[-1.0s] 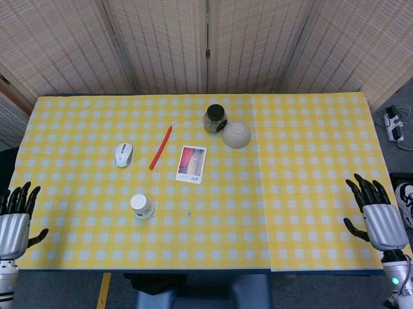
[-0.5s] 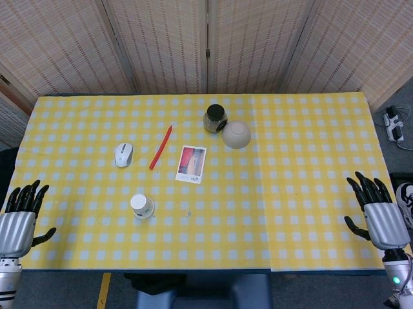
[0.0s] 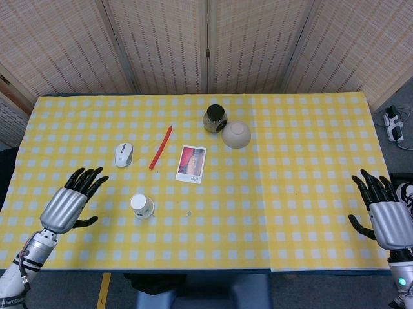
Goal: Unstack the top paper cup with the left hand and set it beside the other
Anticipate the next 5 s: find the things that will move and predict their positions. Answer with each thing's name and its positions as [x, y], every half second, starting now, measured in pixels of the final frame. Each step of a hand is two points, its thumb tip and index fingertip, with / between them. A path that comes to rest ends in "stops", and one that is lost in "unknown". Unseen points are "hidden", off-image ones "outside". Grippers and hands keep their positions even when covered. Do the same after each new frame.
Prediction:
white paper cup: [142, 206] [142, 206] [142, 206] [142, 206] [142, 206] [142, 206] [143, 205] [139, 199] [130, 193] [122, 185] [107, 180]
white paper cup: [143, 207] [143, 207] [143, 207] [143, 207] [143, 207] [143, 207] [143, 206] [140, 200] [133, 195] stops
left robot hand: [97, 218]/[108, 177] [125, 212]/[142, 182] [134, 215]/[150, 188] [135, 213]/[149, 190] [135, 211]/[148, 191] [135, 210]/[147, 192] [135, 209]/[146, 193] [131, 205]/[142, 188] [124, 199]/[135, 182] [115, 192]/[124, 174] [100, 188]/[108, 168]
right robot hand: [350, 216]/[352, 176] [358, 212]/[363, 172] [358, 212]/[363, 172] [360, 212]/[365, 172] [361, 213]/[367, 173] [361, 214]/[367, 174] stops

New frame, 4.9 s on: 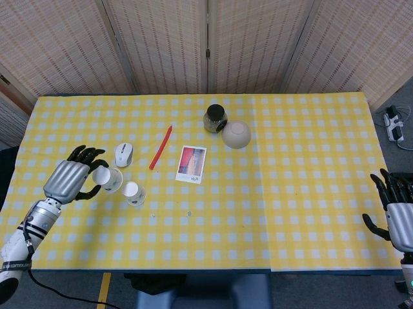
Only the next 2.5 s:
white paper cup: [107, 178] [104, 189] [108, 193] [112, 194] stops
left robot hand: [100, 186]/[108, 166] [98, 195]/[106, 176] [102, 198]/[110, 181] [106, 198]/[114, 182] [108, 199]/[116, 181] [104, 196]/[112, 165]

